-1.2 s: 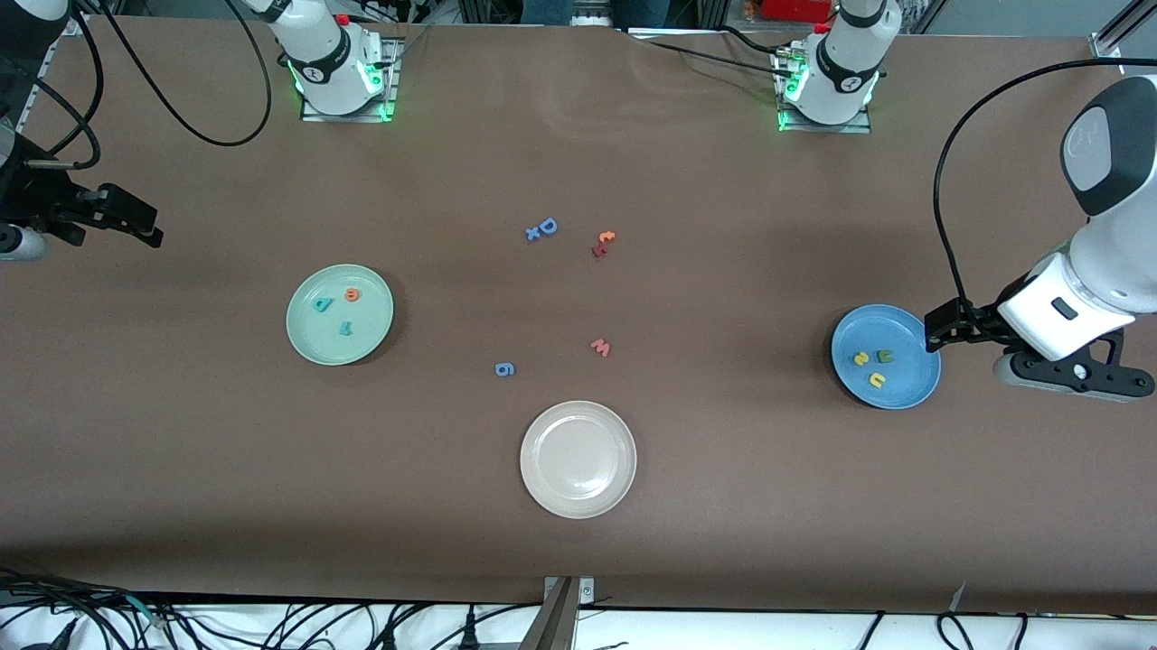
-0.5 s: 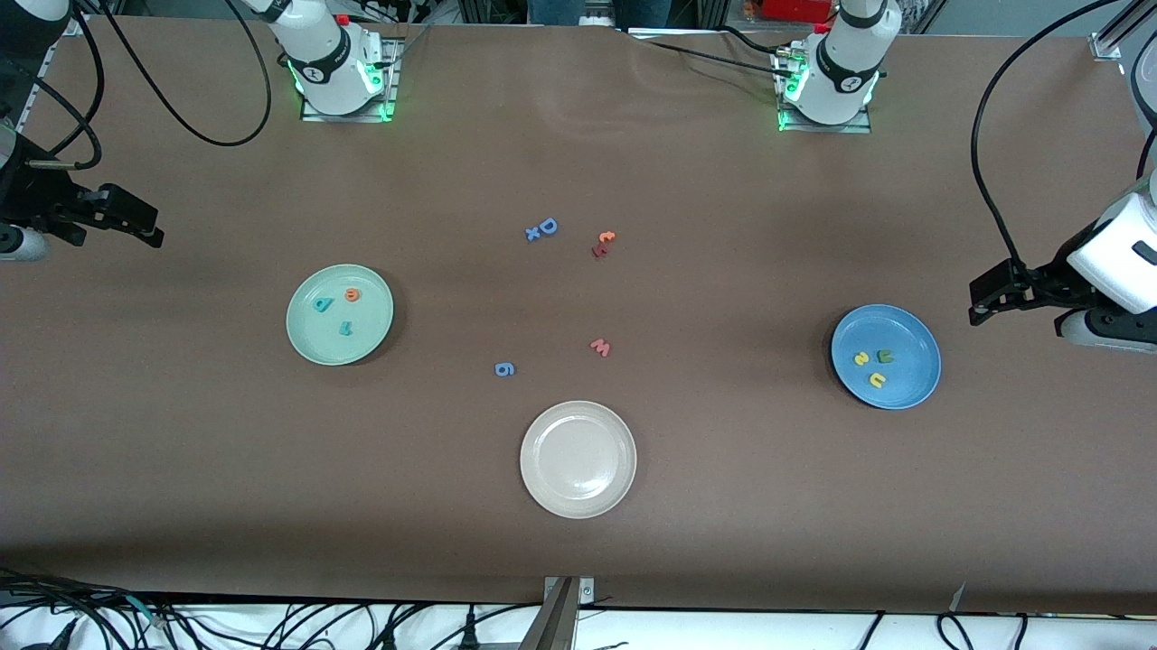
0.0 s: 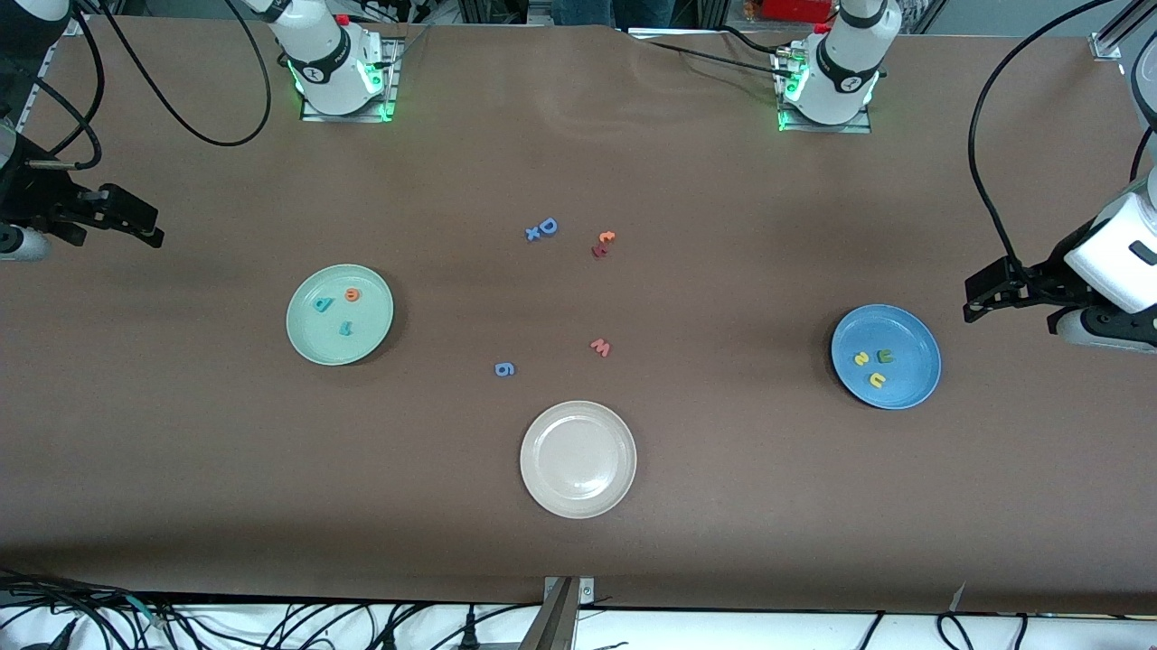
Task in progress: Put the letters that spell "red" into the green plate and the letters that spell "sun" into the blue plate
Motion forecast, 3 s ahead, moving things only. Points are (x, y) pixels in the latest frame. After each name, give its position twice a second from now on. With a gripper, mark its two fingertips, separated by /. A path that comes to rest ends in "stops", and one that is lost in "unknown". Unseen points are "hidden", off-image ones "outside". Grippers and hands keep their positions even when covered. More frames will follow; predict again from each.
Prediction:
robot's left gripper: (968, 314)/(1045, 324) (965, 310)/(1041, 321) (975, 278)/(1053, 289) (973, 264)/(1051, 275) stops

